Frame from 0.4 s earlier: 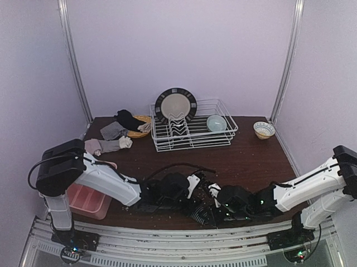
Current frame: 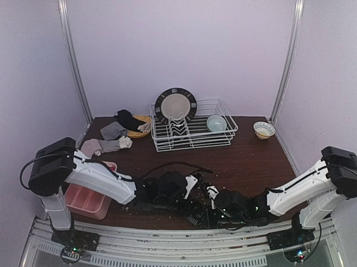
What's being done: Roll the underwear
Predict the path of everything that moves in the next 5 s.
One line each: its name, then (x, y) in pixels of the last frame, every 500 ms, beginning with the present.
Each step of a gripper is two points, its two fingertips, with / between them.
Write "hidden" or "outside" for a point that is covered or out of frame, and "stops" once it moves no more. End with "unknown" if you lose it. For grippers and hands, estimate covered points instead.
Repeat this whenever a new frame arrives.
black and white striped underwear: (195, 215) (192, 214) (189, 213) (186, 212) (186, 213) (186, 211) (159, 199) (121, 179) (109, 169) (108, 178) (99, 193)
left gripper: (197, 213)/(200, 206) (193, 215)/(195, 208) (188, 217)/(189, 209) (185, 218)/(185, 210) (188, 214)/(188, 207) (186, 213)/(186, 206) (162, 199)/(161, 193) (125, 178)/(125, 173) (111, 167)/(112, 163) (111, 176)/(111, 172) (102, 190)/(103, 186)
right gripper: (196, 221)/(197, 214) (194, 221)/(194, 213) (192, 221)/(192, 213) (190, 220)/(190, 212) (189, 221)/(189, 213) (189, 222)/(189, 213) (202, 213)/(203, 208) (209, 213)/(209, 210) (207, 219)/(207, 216) (203, 221)/(203, 218) (197, 222)/(197, 219)

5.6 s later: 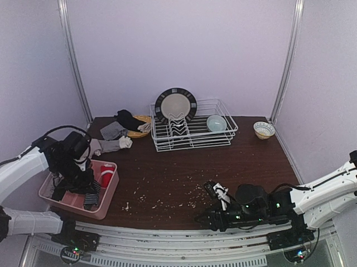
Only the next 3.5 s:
black and white striped underwear: (92, 196) (96, 201) (128, 197) (130, 195) stops
pink divided organizer box: (80, 187) (81, 187) (102, 187) (105, 185) stops
red rolled underwear: (107, 172) (108, 174) (132, 174) (134, 170) stops
black rolled underwear: (60, 190) (61, 191) (84, 195) (87, 191) stops
grey rolled underwear: (51, 187) (52, 188) (73, 193) (76, 190) (76, 189) (76, 189) (76, 189) hidden
left gripper: (94, 191)/(96, 187) (96, 202)/(100, 199) (128, 200)/(133, 196) (131, 194)/(135, 190) (133, 190)/(137, 185) (101, 155)/(104, 145) (91, 168)/(90, 153) (103, 176)/(102, 160)
right gripper: (195, 220)/(195, 217) (195, 220)/(195, 217) (200, 218)/(200, 215) (203, 215)/(203, 213) (203, 214)/(203, 211) (227, 196)/(221, 184) (272, 167)/(276, 150) (264, 180)/(264, 169)

